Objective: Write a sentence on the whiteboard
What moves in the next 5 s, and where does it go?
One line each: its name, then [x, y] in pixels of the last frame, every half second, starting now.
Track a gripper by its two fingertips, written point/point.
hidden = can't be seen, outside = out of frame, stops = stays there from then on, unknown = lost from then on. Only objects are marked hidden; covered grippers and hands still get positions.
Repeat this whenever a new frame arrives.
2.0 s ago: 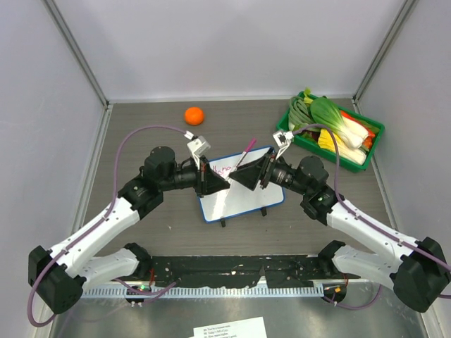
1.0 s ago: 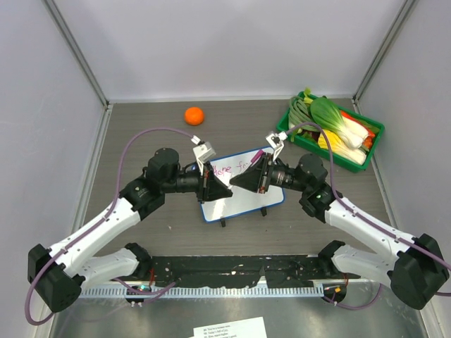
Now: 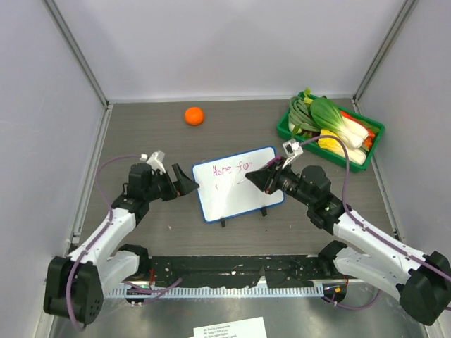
pink-capped white marker: [259, 170] [248, 177] [243, 174] [239, 175] [236, 176] [235, 176] [235, 176] [235, 178] stops
robot's left gripper: [182, 189]/[198, 184] [202, 184]/[208, 182] [210, 180]/[210, 180] stops
robot's right gripper: [246, 175]/[248, 174] [237, 181]/[240, 180] [230, 177]/[232, 176] [226, 177]/[229, 175] [225, 177]/[228, 176] [224, 177]/[227, 176] [224, 178]/[227, 177] [225, 180]/[228, 179] [227, 184]/[230, 183] stops

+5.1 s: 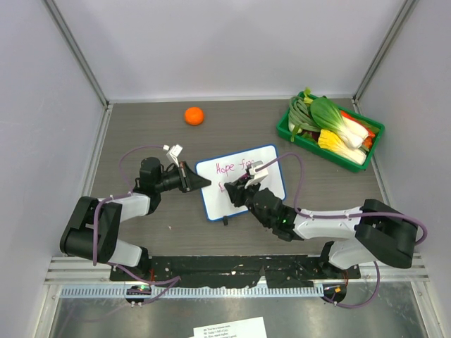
pink-capped white marker: [236, 181] [237, 180] [239, 180] [239, 180] [241, 181] [243, 180] stops
robot's right gripper: [227, 183]/[230, 182] [228, 181]/[231, 180] [229, 181]/[232, 180] [228, 183]/[231, 182] [231, 183]/[234, 182] [232, 181]/[235, 181] [231, 182]/[234, 181] [232, 181]/[235, 181] [235, 178]/[238, 178] [231, 178]/[234, 177] [232, 181]/[235, 181]

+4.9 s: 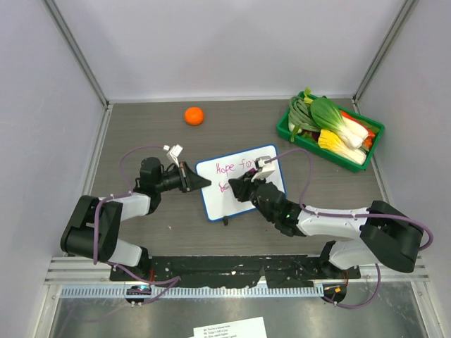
pink-capped white marker: [242, 177] [245, 180] [248, 179] [248, 176] [246, 174] [249, 174] [252, 173] [250, 173] [249, 174] [250, 176] [251, 178]
robot's right gripper: [231, 180]/[234, 179] [234, 183]/[236, 182] [238, 183]/[241, 183] [237, 177]/[240, 176] [236, 176]/[238, 176] [237, 176]/[240, 176] [242, 175]/[245, 175] [239, 174]/[242, 174] [238, 175]/[241, 175] [239, 180]/[241, 180] [240, 181]/[243, 181]

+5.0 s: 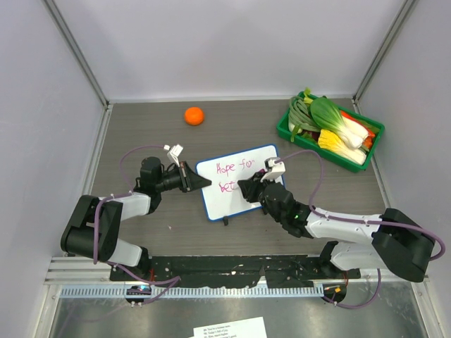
pink-capped white marker: [251, 178] [251, 176] [252, 174] [253, 173] [255, 171] [255, 170] [254, 172] [255, 175] [257, 176] [258, 174] [260, 171]
robot's right gripper: [240, 181]/[243, 181] [242, 177]/[245, 177] [241, 176]/[244, 176] [244, 175]/[247, 175] [247, 173]/[250, 173] [244, 172]/[247, 172] [244, 173]/[247, 173] [245, 179]/[248, 179] [247, 180]/[250, 180] [249, 176]/[252, 176] [250, 173]/[253, 173]

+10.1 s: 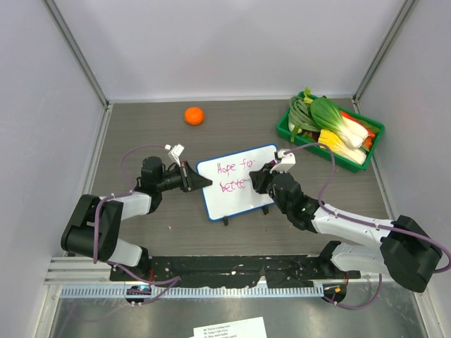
pink-capped white marker: [262, 170] [264, 174] [262, 171] [263, 168] [264, 168] [266, 169] [271, 168] [276, 166] stops
robot's right gripper: [252, 173]/[255, 173] [253, 178]/[256, 178] [253, 175]/[255, 175] [253, 170]/[256, 170] [254, 170]/[257, 170] [256, 172]/[259, 172] [260, 165]/[263, 165] [270, 167]/[273, 167] [270, 168]/[272, 168] stops

